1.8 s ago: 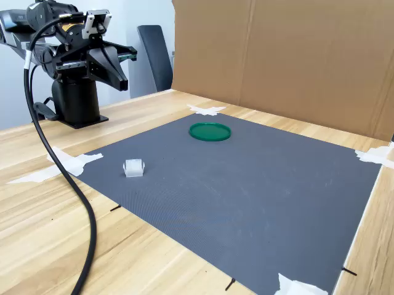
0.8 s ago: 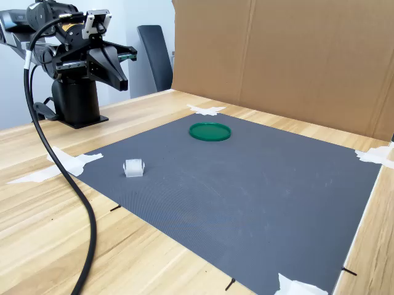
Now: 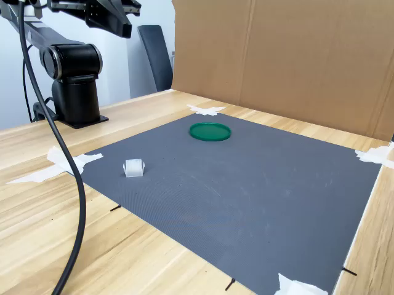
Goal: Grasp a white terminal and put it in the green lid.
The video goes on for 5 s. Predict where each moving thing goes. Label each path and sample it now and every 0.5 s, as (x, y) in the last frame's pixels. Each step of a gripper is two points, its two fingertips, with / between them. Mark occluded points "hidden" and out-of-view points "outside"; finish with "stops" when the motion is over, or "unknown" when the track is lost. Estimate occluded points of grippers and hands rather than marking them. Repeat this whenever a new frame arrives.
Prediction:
black robot gripper: (126, 31)/(130, 31) (136, 13)/(141, 12) (143, 1)/(147, 0) outside outside outside outside (171, 18)/(169, 17) (130, 26)/(130, 24) (108, 40)/(109, 38) (98, 82)/(100, 79)

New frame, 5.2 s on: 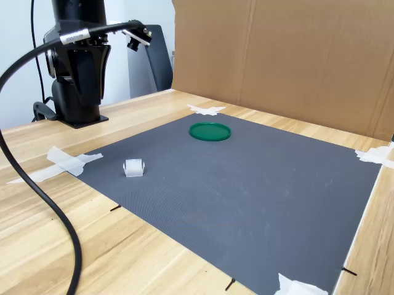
white terminal: (134, 168) (134, 168) (134, 168) (134, 168) (134, 168) (134, 168) hidden hidden hidden (210, 87) (220, 92)
black robot gripper: (92, 104)/(94, 100) (106, 116)/(107, 109) (120, 127)/(121, 117) (135, 139)/(134, 125) (132, 166)/(132, 149) (133, 178)/(134, 161) (136, 179)/(135, 164) (138, 170)/(138, 161) (168, 130)/(165, 125) (214, 93)/(208, 91) (225, 97)/(217, 95)

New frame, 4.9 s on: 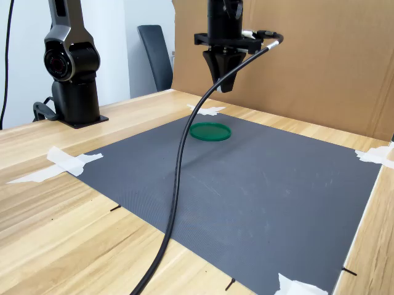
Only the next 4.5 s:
white terminal: (222, 85) (210, 118) (208, 121) (206, 124) stops
black robot gripper: (227, 91)/(219, 89) (214, 123)/(206, 120) (212, 126)/(205, 123) (210, 129)/(203, 126) (213, 127)/(203, 123) (209, 103)/(198, 98) (193, 75)/(189, 73) outside (138, 22)/(142, 21) (126, 90)/(129, 88)

